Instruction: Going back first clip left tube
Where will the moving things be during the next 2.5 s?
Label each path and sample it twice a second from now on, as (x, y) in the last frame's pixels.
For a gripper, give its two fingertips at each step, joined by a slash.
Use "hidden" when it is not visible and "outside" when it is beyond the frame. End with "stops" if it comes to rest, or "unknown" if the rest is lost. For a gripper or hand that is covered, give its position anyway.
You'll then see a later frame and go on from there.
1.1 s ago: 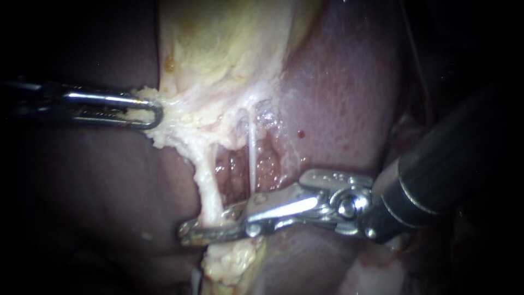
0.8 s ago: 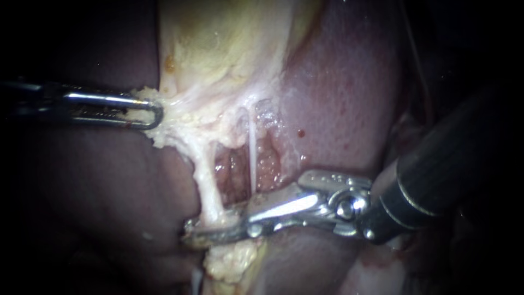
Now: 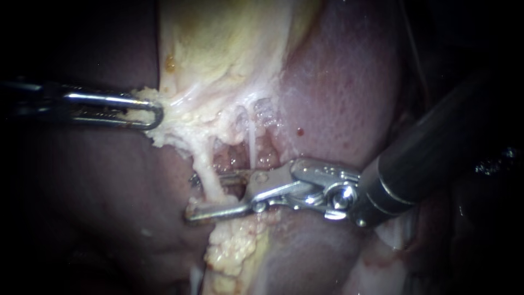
white surgical clip: (213, 205) (214, 207) (213, 207) (214, 207) (222, 208) (227, 208)
yellowish gallbladder with tubes: (227, 74) (227, 74) (226, 74) (227, 74) (237, 74) (244, 74)
left gripper: (162, 113)/(160, 120) (161, 113)/(159, 120) (160, 114)/(157, 120) (162, 114)/(159, 121) (184, 117)/(181, 123) (198, 119)/(196, 125)
right gripper: (192, 179)/(187, 216) (206, 175)/(204, 217) (264, 156)/(266, 207) (302, 145)/(305, 198) (305, 147)/(307, 199) (306, 148)/(308, 200)

